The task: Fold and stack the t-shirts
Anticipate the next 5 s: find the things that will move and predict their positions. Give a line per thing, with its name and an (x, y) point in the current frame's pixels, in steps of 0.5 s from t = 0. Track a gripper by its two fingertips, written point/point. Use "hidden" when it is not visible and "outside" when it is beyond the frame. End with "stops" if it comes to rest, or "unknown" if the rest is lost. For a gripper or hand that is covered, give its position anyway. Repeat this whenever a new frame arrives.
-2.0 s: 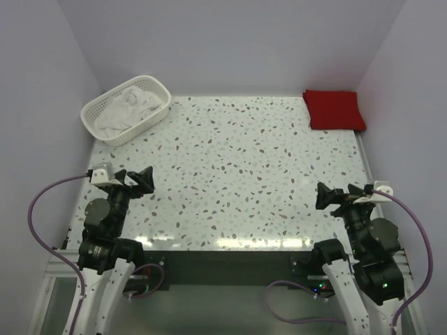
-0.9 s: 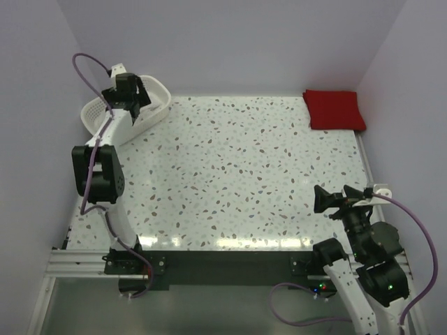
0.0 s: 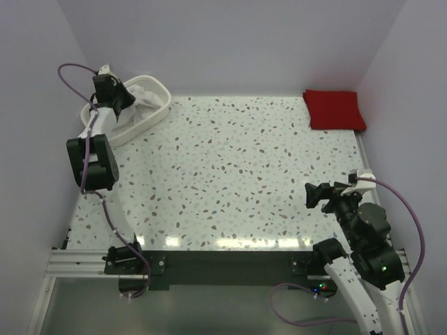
white t-shirt: (133, 108) (165, 100) (201, 173) (202, 174) (202, 174) (202, 174) (210, 186) (217, 188) (220, 183) (226, 188) (225, 188)
robot's left gripper: (134, 97)/(134, 97) (161, 60)/(161, 60) (147, 153)/(167, 153) (152, 177)/(170, 176) (154, 177)/(173, 176) (158, 188)/(175, 185) (164, 180)/(175, 177) (195, 143)/(205, 142) (168, 131)/(190, 130) (164, 197)/(183, 192) (173, 196)/(186, 193)
robot's right gripper: (306, 182)/(333, 181) (298, 172)/(325, 168) (277, 176)/(299, 170) (260, 175)/(280, 172) (242, 140)/(260, 138) (241, 157)/(253, 155) (267, 191)/(267, 191) (248, 240)/(254, 237) (266, 188)/(281, 188) (269, 178)/(284, 179) (267, 176)/(281, 177)

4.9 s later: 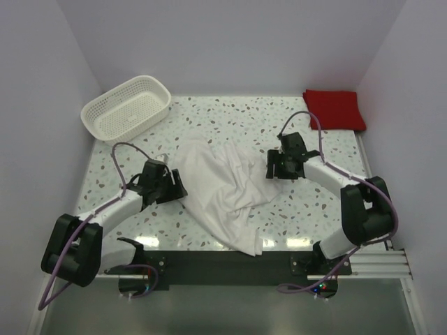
white t-shirt: (226, 188) (224, 186) (208, 154) (214, 158) (228, 177) stops
robot's left gripper: (172, 197)/(186, 193) (172, 186)/(172, 186) (119, 117)/(119, 117) (128, 109)/(131, 109) (162, 148)/(183, 146) (180, 204)/(195, 203) (191, 210)/(204, 209) (200, 213)/(212, 212) (194, 220)/(206, 216) (199, 218)/(208, 213) (203, 218)/(208, 215)
robot's right gripper: (267, 176)/(282, 177) (283, 167)/(283, 167) (326, 130)/(326, 130) (327, 121)/(328, 121) (286, 147)/(305, 149) (275, 177)/(293, 177) (269, 185)/(287, 184) (268, 187)/(286, 187) (267, 187)/(285, 186) stops

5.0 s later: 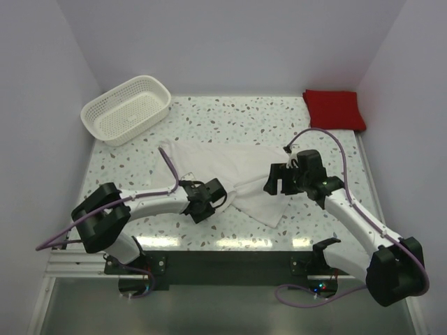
white t-shirt: (230, 178) (230, 178) (230, 177) (230, 177) (230, 177) (230, 177) (230, 177) (230, 177) (230, 177) (231, 176) (232, 165)
robot's left gripper: (203, 218)/(208, 215) (205, 217)/(205, 217) (200, 208)/(200, 208) (198, 205)/(198, 205) (198, 204)/(198, 204) (198, 205)/(198, 205) (197, 205)/(197, 205) (197, 205)/(197, 205) (198, 205)/(198, 205) (193, 200)/(193, 200) (169, 119)/(169, 119)
robot's right gripper: (264, 188)/(281, 186) (265, 189)/(282, 187) (279, 170)/(298, 172) (308, 159)/(320, 165) (308, 159)/(315, 164) (309, 159)/(315, 164) (310, 159)/(317, 165) (311, 159)/(317, 165) (311, 161)/(317, 166) (315, 163)/(315, 163) (323, 124)/(323, 124)

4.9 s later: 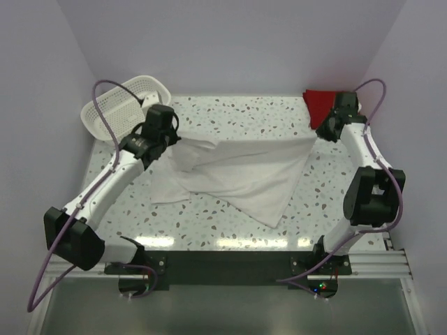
white t-shirt: (234, 171) (219, 128) (209, 120) (222, 177) (234, 210) (233, 198) (233, 191) (233, 191) (232, 200) (232, 204) (232, 204)
robot's left gripper: (172, 134)/(172, 134) (123, 44)/(123, 44) (12, 53)/(12, 53) (160, 93)/(160, 93) (187, 132)/(187, 132) (186, 120)/(186, 120) (185, 117)/(185, 117) (178, 121)/(178, 121) (173, 147)/(173, 147) (172, 163)/(172, 163) (172, 186)/(172, 186)
robot's right gripper: (320, 135)/(320, 135) (364, 61)/(364, 61) (418, 72)/(418, 72) (326, 114)/(326, 114) (302, 146)/(302, 146) (301, 135)/(301, 135) (302, 130)/(302, 130) (306, 127)/(306, 127) (310, 153)/(310, 153) (312, 160)/(312, 160) (309, 171)/(309, 171)

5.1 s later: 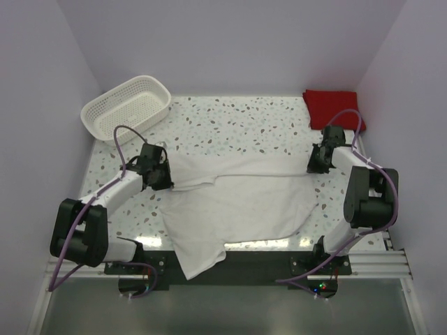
white t-shirt: (232, 204) (232, 204) (232, 204) (232, 204) (234, 204) (235, 204) (236, 204) (236, 204) (236, 204) (237, 197) (235, 175)
robot's left gripper: (172, 186)/(172, 186) (172, 187)/(175, 187) (156, 179)/(177, 174) (152, 174)/(173, 171) (153, 172)/(175, 170) (153, 173)/(175, 171) (153, 174)/(175, 172) (155, 177)/(175, 175) (176, 163)/(183, 162) (178, 156)/(184, 155) (175, 131)/(185, 129)
robot's right gripper: (309, 171)/(309, 171) (304, 165)/(318, 170) (282, 184)/(298, 187) (282, 197)/(298, 201) (288, 207)/(305, 212) (294, 206)/(311, 214) (297, 210)/(315, 220) (296, 195)/(312, 203) (288, 166)/(298, 171) (281, 155)/(290, 158) (276, 132)/(288, 138)

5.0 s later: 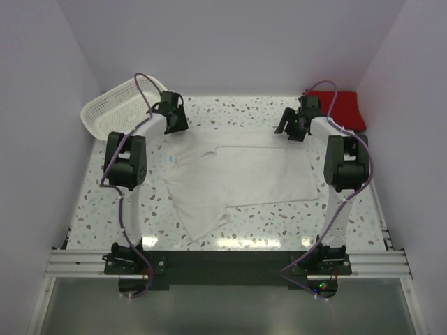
robot's left gripper: (174, 130)/(185, 128) (162, 147)/(179, 142) (161, 202)/(173, 198) (169, 206)/(178, 203) (173, 208)/(178, 207) (175, 208)/(175, 208) (173, 208)/(173, 208) (174, 209)/(174, 209) (173, 210)/(173, 210) (172, 209)/(172, 209) (169, 182)/(169, 182)
robot's right gripper: (276, 132)/(289, 138) (275, 151)/(292, 155) (281, 184)/(300, 187) (282, 188)/(300, 190) (283, 189)/(301, 192) (292, 190)/(310, 195) (307, 198)/(319, 206) (309, 198)/(319, 205) (312, 197)/(317, 201) (316, 201)/(316, 201) (317, 180)/(317, 180)

